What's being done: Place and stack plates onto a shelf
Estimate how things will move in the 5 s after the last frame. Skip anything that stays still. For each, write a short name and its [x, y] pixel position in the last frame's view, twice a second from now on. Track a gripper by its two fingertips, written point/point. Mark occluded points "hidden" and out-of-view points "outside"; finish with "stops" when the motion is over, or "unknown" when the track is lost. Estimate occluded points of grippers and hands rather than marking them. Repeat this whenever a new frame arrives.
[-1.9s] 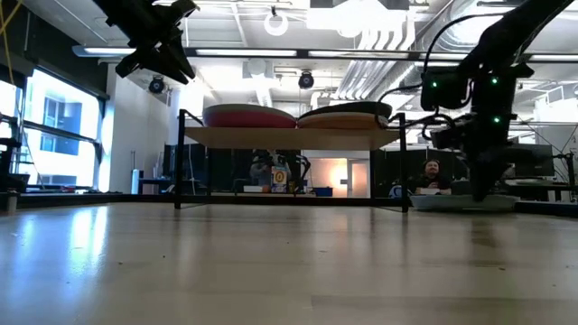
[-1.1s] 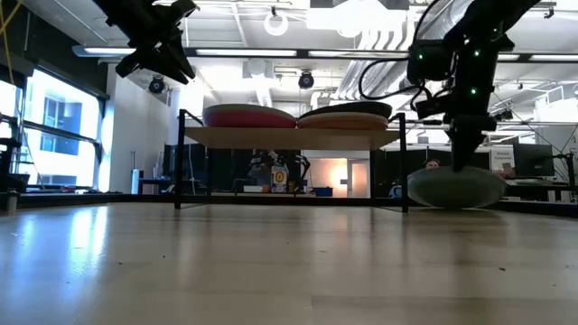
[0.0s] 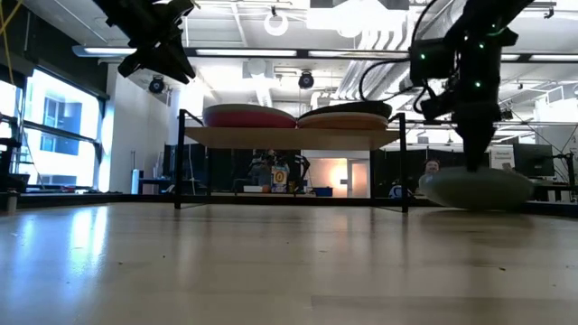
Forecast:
pale green plate: [476, 189] [479, 201] [480, 207] [480, 207] [480, 207] [480, 207] [480, 207] [480, 207] [480, 207] [483, 207] [491, 198]
robot's right gripper: [471, 170]/[471, 170] [479, 183]/[479, 183] [457, 185]/[457, 185] [438, 175]/[438, 176] [444, 179]/[446, 179] [460, 179]/[460, 178] [477, 200]/[477, 197] [481, 217]/[482, 213] [481, 220]/[482, 216] [481, 217]/[481, 217] [482, 197]/[482, 197]

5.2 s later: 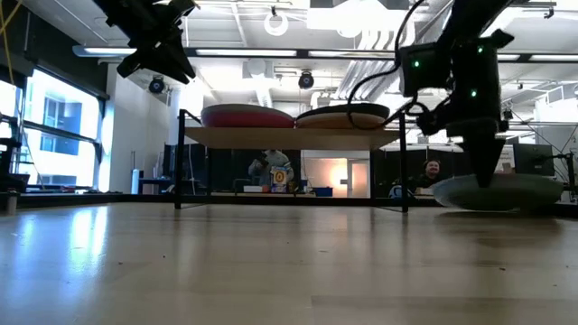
pale green plate: [497, 192] [496, 176] [485, 140] [467, 97] [419, 56] [358, 56] [342, 88] [341, 99] [340, 103] [340, 111] [340, 113]
robot's left gripper: [189, 83]/[194, 79] [189, 83]/[194, 79] [189, 83]/[194, 79] [191, 81]/[195, 77] [192, 79]/[196, 74] [192, 79]/[196, 73] [192, 79]/[196, 74] [192, 80]/[196, 75] [193, 78]/[196, 72] [191, 68]/[195, 61] [135, 71]/[137, 63]
robot's right gripper: [483, 186]/[483, 186] [472, 154]/[472, 154] [448, 98]/[448, 98] [447, 62]/[447, 62] outside [345, 19]/[345, 19] [352, 83]/[352, 83] [352, 92]/[352, 92] [356, 93]/[355, 92] [356, 91]/[354, 90] [353, 49]/[354, 51]

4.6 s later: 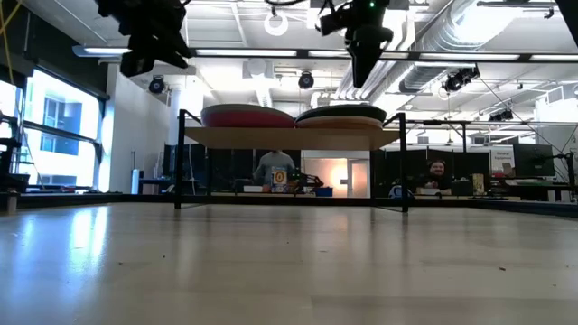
orange plate: hidden hidden hidden hidden hidden hidden hidden hidden [26, 103] [104, 38] [195, 30]
robot's left gripper: [187, 68]/[190, 60] [116, 70]/[116, 61] outside outside outside outside outside outside outside [101, 96]/[101, 96] [177, 82]/[177, 82]
robot's right gripper: [359, 88]/[357, 87] [350, 38]/[351, 42] [353, 9]/[354, 15] [353, 5]/[354, 11] [352, 6]/[354, 12] [352, 6]/[354, 12] [352, 7]/[353, 13] [351, 9]/[352, 14] [351, 9]/[352, 14] [348, 20]/[351, 23] [347, 43]/[349, 45]

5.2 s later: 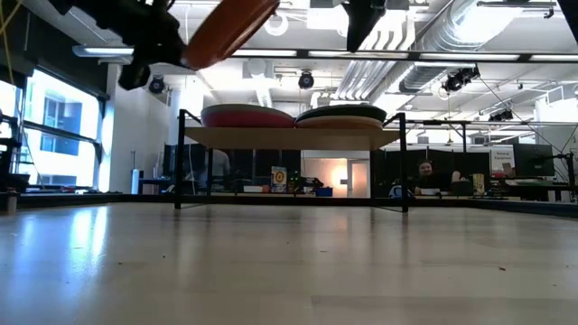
orange plate: [231, 27] [242, 21] [247, 31] [250, 46] [252, 68] [252, 93] [252, 100] [247, 107] stops
robot's left gripper: [198, 70]/[198, 70] [213, 57]/[213, 57] [212, 52]/[212, 52] [217, 68]/[217, 68] [212, 82]/[212, 81] [212, 100]/[212, 100] [211, 108]/[211, 108] [206, 110]/[209, 109] [207, 104]/[213, 102] [209, 72]/[214, 68] [219, 51]/[223, 45]
robot's right gripper: [350, 52]/[352, 52] [356, 65]/[359, 65] [361, 73]/[364, 72] [363, 76]/[366, 75] [361, 76]/[364, 75] [361, 76]/[364, 75] [360, 76]/[363, 75] [360, 76]/[363, 75] [366, 77]/[368, 77] [360, 60]/[362, 64] [354, 26]/[354, 33]

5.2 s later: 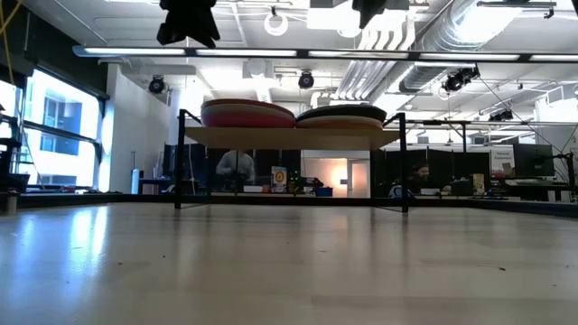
pink plate: hidden hidden hidden hidden hidden hidden hidden [522, 149] [405, 112] [339, 82] [287, 54]
robot's left gripper: [214, 49]/[217, 42] [204, 47]/[206, 40] [198, 55]/[200, 47] [213, 50]/[216, 43] [212, 51]/[216, 43] [212, 51]/[216, 44] [212, 51]/[216, 44] [214, 58]/[218, 52] [213, 72]/[217, 67] [215, 61]/[219, 57] [209, 67]/[213, 64]
robot's right gripper: [363, 19]/[362, 27] [465, 71]/[457, 78] [576, 127]/[554, 131] outside outside outside outside [547, 130]/[547, 130] [411, 86]/[411, 86] [343, 59]/[343, 59] [314, 47]/[314, 47]

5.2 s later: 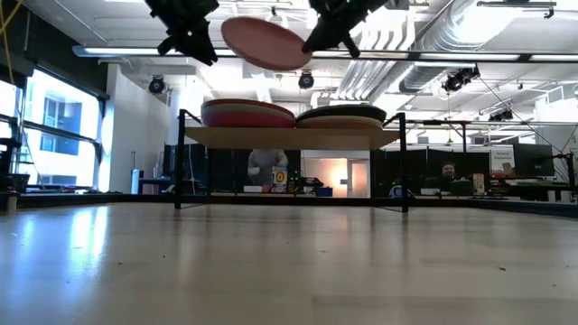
pink plate: [266, 43] [257, 76] [250, 92] [250, 98] [249, 103] stops
robot's left gripper: [212, 65]/[216, 62] [212, 60]/[216, 58] [216, 57]/[220, 54] [216, 57]/[220, 54] [212, 63]/[216, 59] [201, 45]/[204, 40] [171, 56]/[173, 51] [156, 83]/[157, 79] [158, 109]/[159, 107] [161, 105]/[161, 104] [161, 105]/[161, 104]
robot's right gripper: [305, 51]/[305, 51] [295, 80]/[295, 80] [287, 93]/[287, 93] [287, 93]/[289, 94] [285, 89]/[290, 93] [293, 42]/[296, 47] [326, 34]/[328, 41] [365, 53]/[366, 61] [380, 80]/[380, 88] [396, 92]/[394, 100] [403, 112]/[401, 118]

